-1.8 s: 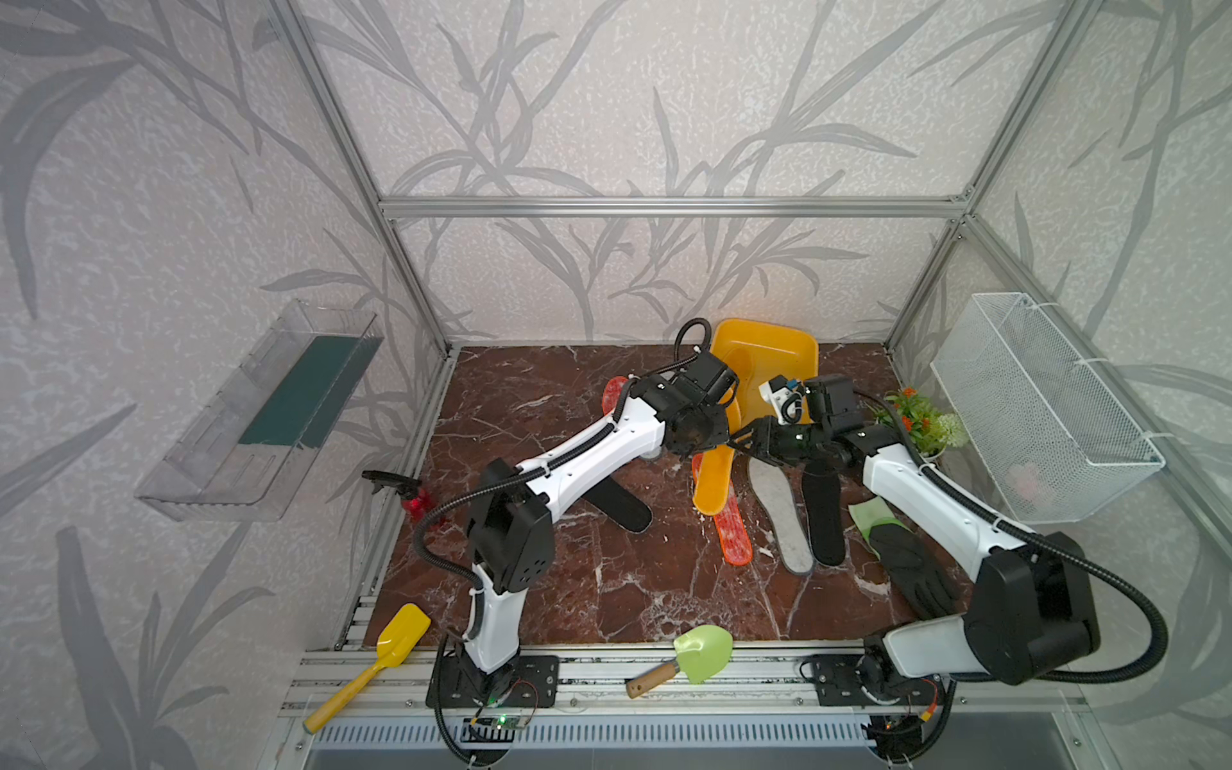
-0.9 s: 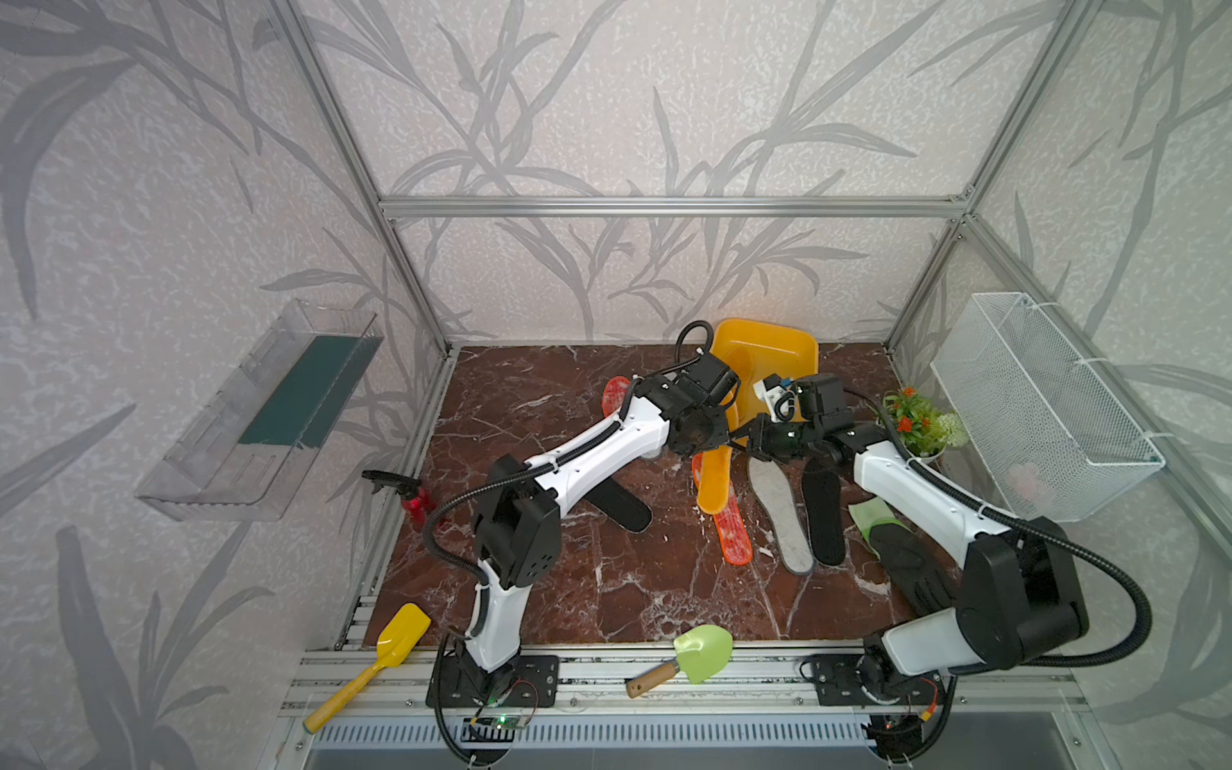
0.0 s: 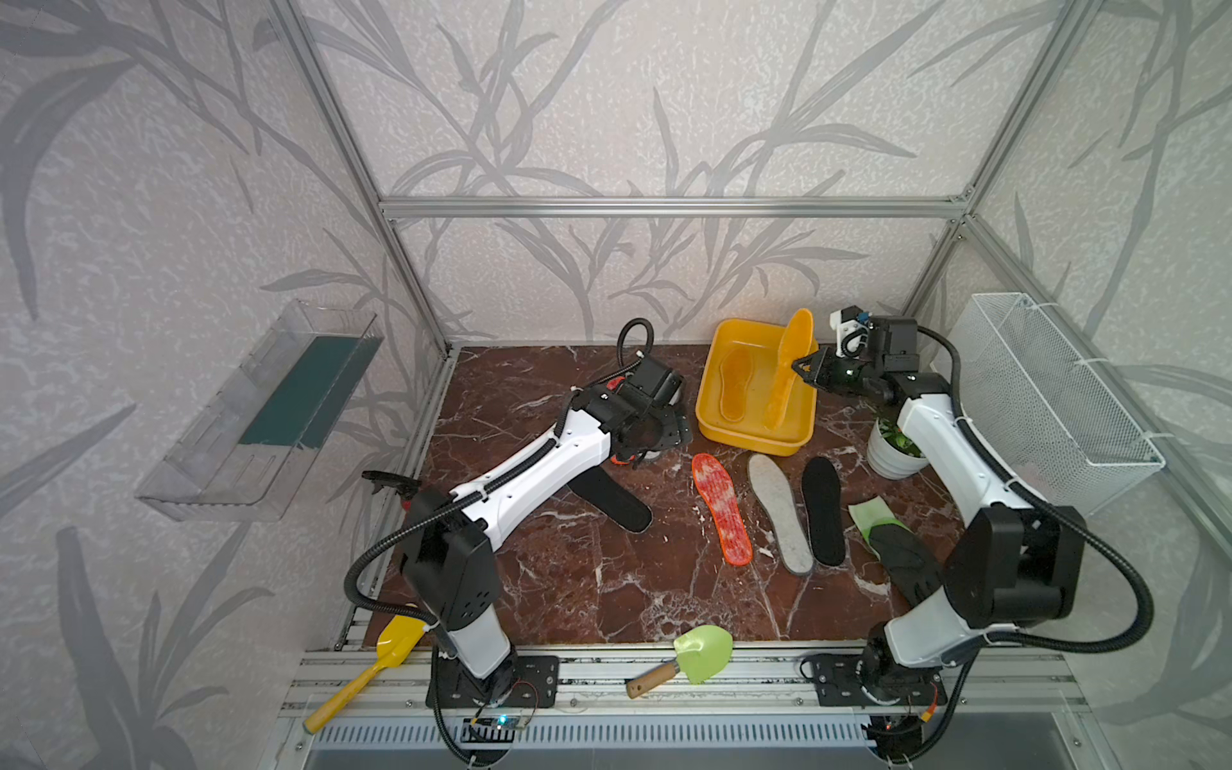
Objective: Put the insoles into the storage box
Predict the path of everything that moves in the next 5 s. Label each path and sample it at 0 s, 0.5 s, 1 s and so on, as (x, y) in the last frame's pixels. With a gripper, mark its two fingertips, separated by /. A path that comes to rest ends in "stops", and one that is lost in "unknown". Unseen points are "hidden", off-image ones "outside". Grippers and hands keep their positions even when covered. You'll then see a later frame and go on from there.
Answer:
yellow insole with grey underside: (789, 366) (784, 374) (780, 383) (770, 387) (764, 391) (769, 395) (774, 398) stops
robot's right gripper: (792, 365)/(793, 365) (787, 375)/(788, 375) (783, 381)/(784, 381) (773, 382)/(774, 383) (774, 381)/(776, 381) (778, 383)/(780, 383) (778, 383)/(782, 384) (772, 378)/(790, 382) (766, 380)/(785, 384) (770, 365)/(791, 369) (759, 396)/(782, 398)

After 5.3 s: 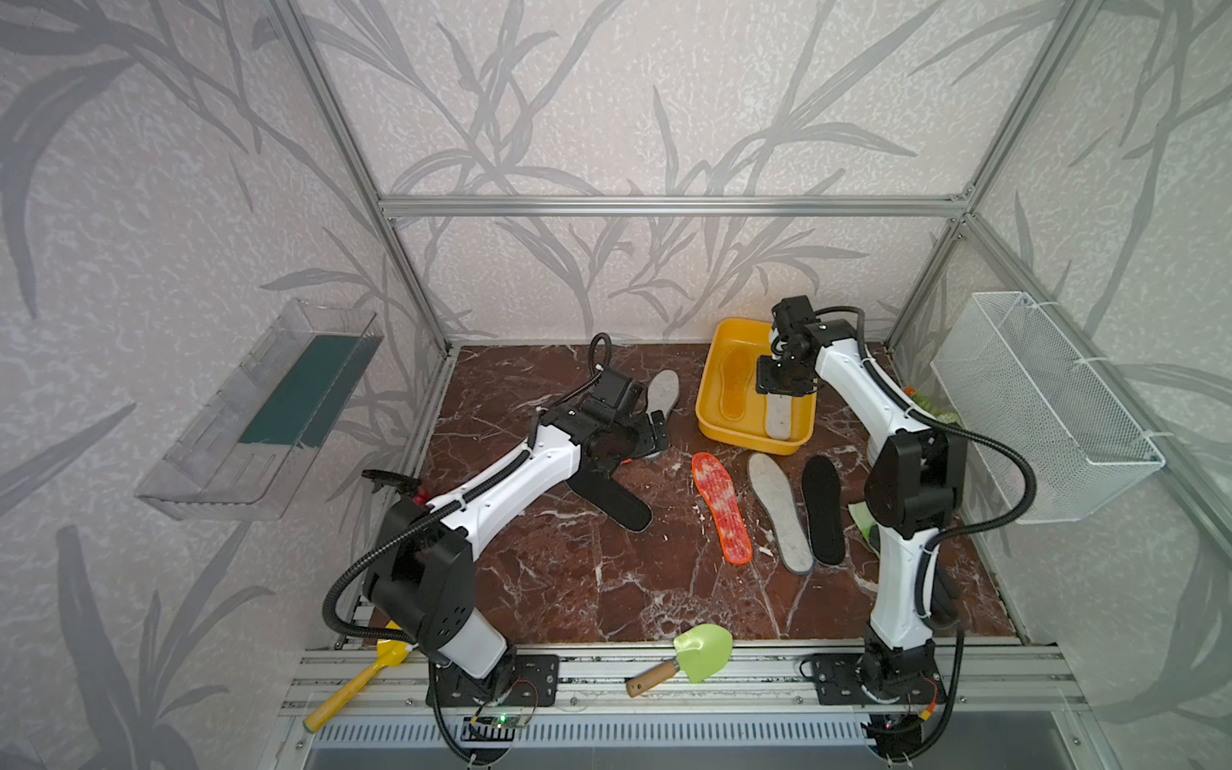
yellow insole with grey underside: (780, 402) (780, 402) (780, 402) (780, 402) (779, 402) (776, 397) (762, 388) (753, 370) (746, 345) (738, 323) (725, 321)
robot's left gripper: (625, 454)/(668, 437) (626, 448)/(669, 433) (625, 447)/(668, 433) (624, 447)/(667, 433) (624, 446)/(667, 432) (623, 448)/(666, 433) (623, 448)/(666, 433) (624, 447)/(667, 432) (653, 420)/(692, 408) (661, 365)/(696, 363) (689, 344)/(714, 352)
robot's right gripper: (756, 388)/(778, 390) (754, 388)/(776, 389) (761, 403)/(782, 403) (762, 411)/(781, 412) (768, 415)/(772, 415) (767, 414)/(768, 414) (754, 402)/(755, 403) (755, 385)/(756, 386) (745, 362)/(746, 362) (751, 349)/(751, 349) (744, 358)/(744, 358)

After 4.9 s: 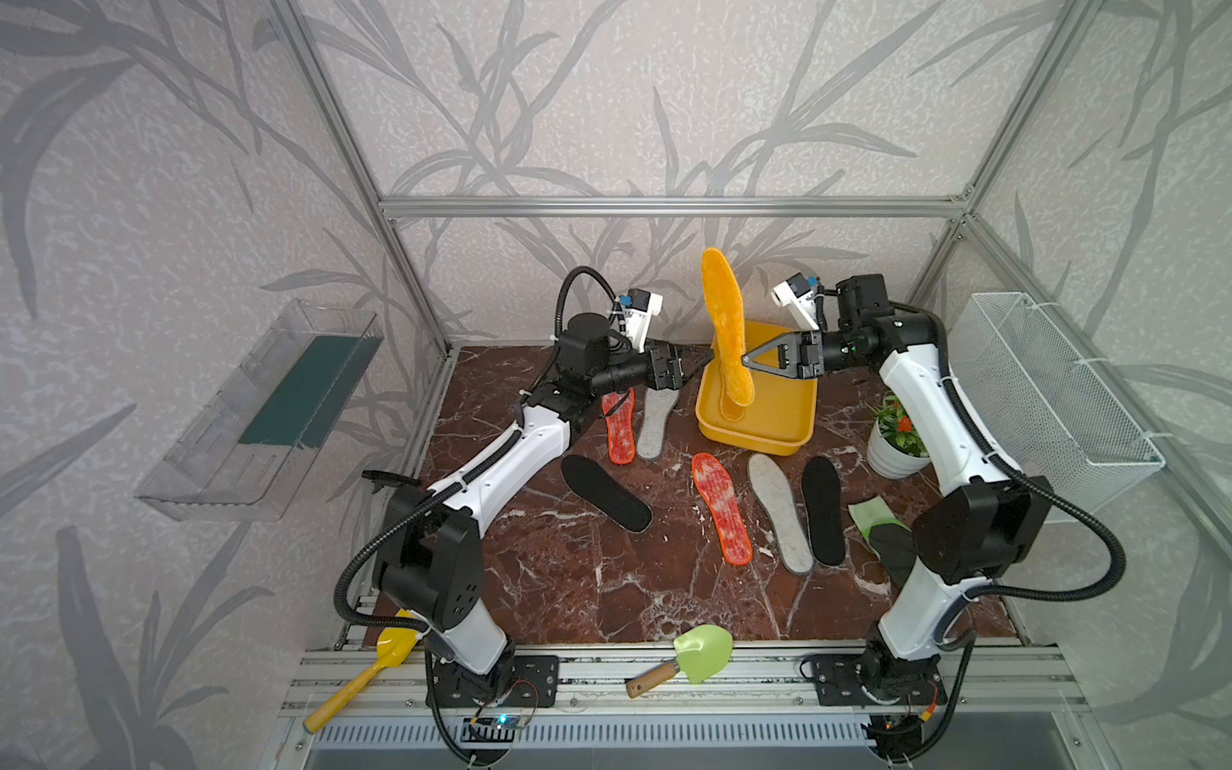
yellow insole with grey underside: (726, 323) (723, 317) (722, 321) (722, 321) (723, 321) (724, 321) (724, 320) (722, 324) (707, 343) (703, 346) (731, 377)
robot's left gripper: (685, 348)/(712, 354) (697, 337)/(718, 349) (706, 328)/(727, 343) (707, 336)/(728, 348) (716, 331)/(733, 343) (728, 339)/(737, 347) (729, 342)/(732, 344) (727, 343)/(728, 344) (710, 364)/(710, 364) (706, 366)/(707, 366) (735, 393)/(736, 393)

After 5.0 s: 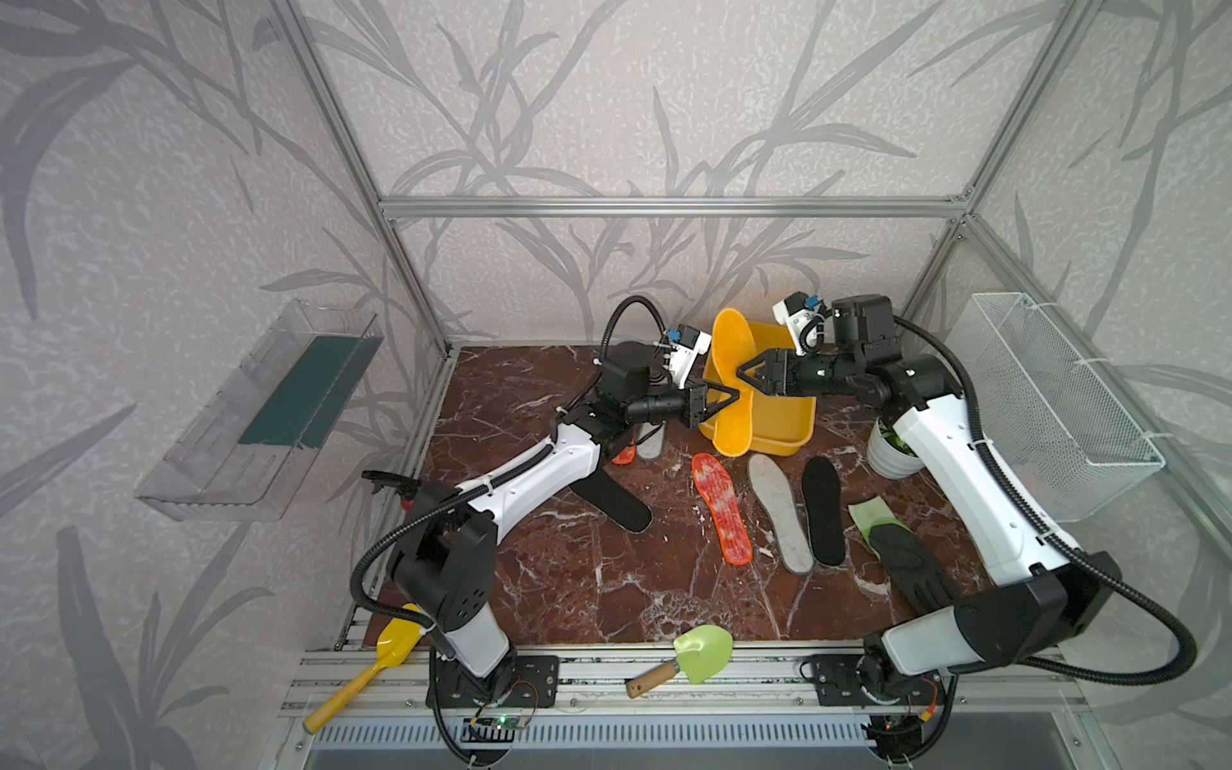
yellow insole with grey underside: (733, 379) (736, 379) (737, 377) (737, 376) (734, 378) (738, 382) (752, 378) (770, 367) (772, 387) stops
robot's left gripper: (737, 394)/(738, 395) (741, 397)/(742, 397) (744, 394)/(744, 394) (745, 392)/(746, 392) (744, 392)/(745, 392) (733, 384)/(747, 392) (688, 369)/(714, 375) (659, 375)/(694, 381) (651, 378)/(687, 384) stops
robot's right gripper: (738, 371)/(755, 373) (746, 368)/(764, 370) (748, 371)/(763, 374) (749, 370)/(753, 371) (748, 371)/(749, 372) (753, 374)/(754, 374) (767, 370)/(768, 370) (783, 358)/(784, 359) (784, 375)/(784, 376) (784, 375)/(786, 375) (783, 385)/(784, 385)

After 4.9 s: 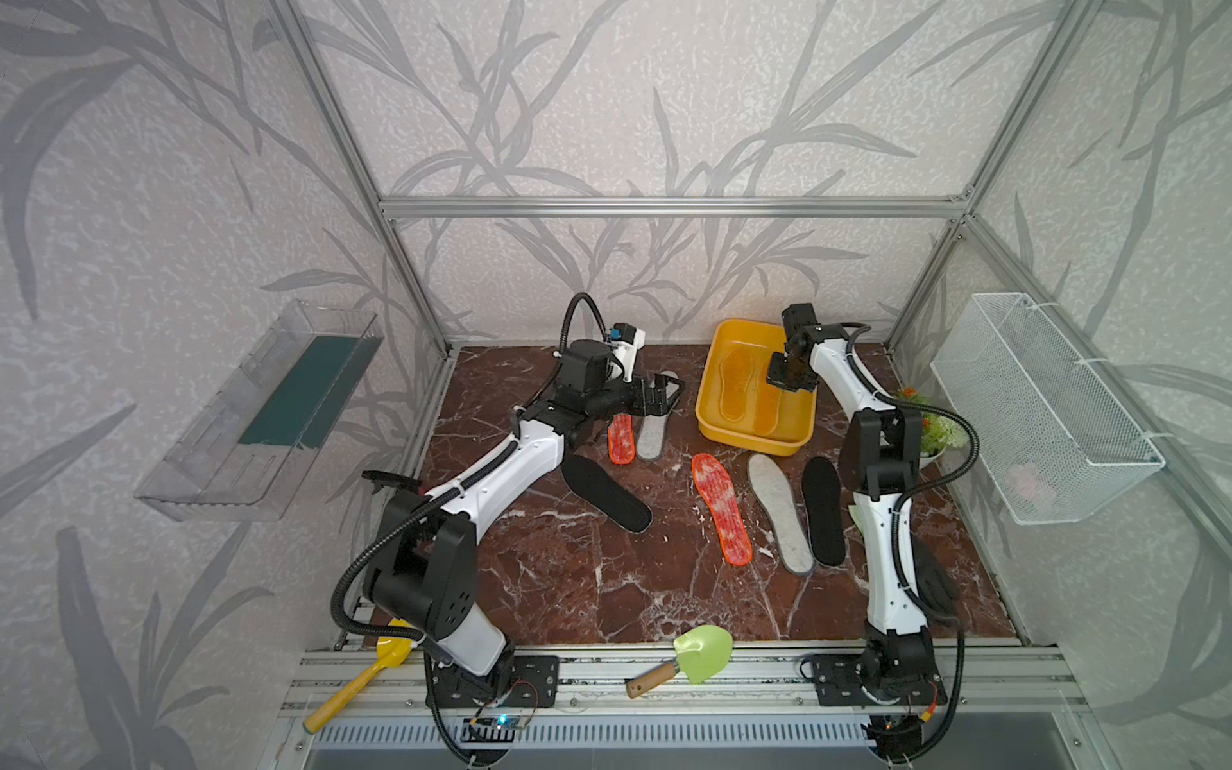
robot's left gripper: (647, 380)/(683, 384) (646, 380)/(682, 384) (644, 379)/(680, 384) (617, 399)/(659, 394) (587, 423)/(630, 409) (585, 416)/(622, 402) (591, 425)/(622, 416) (602, 430)/(625, 425) (604, 437)/(622, 433) stops
robot's right gripper: (782, 384)/(783, 385) (782, 381)/(789, 382) (778, 381)/(793, 385) (775, 367)/(793, 371) (782, 408)/(804, 413) (773, 445)/(794, 451) (770, 439)/(791, 446) (769, 435)/(790, 443) stops

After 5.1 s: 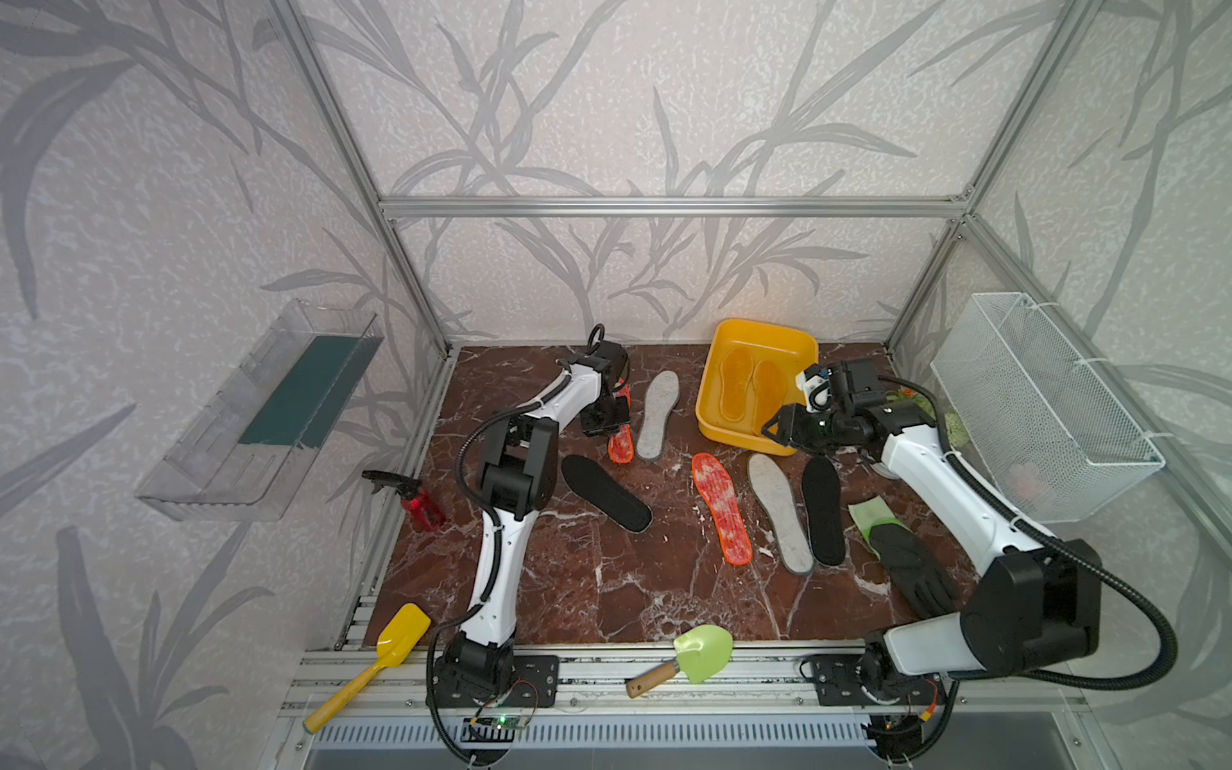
red patterned insole: (620, 418) (618, 411) (620, 376) (658, 349) (687, 354) (714, 358) (730, 358) (746, 358) (756, 360) (742, 371) (735, 378)
robot's left gripper: (613, 434)/(614, 434) (611, 434)/(611, 433) (607, 385)/(608, 385) (665, 374)/(665, 374) (699, 382)/(700, 382) (703, 385)/(704, 385) (702, 390)/(705, 390) (672, 386)/(710, 387) (626, 384)/(669, 379) stops
robot's right gripper: (763, 430)/(783, 438) (760, 426)/(780, 434) (748, 417)/(767, 425) (730, 374)/(744, 382) (723, 363)/(735, 370) (708, 353)/(715, 357) (709, 361)/(710, 361) (728, 359)/(729, 359) (756, 361)/(757, 362) (743, 370)/(744, 370) (736, 369)/(737, 369)

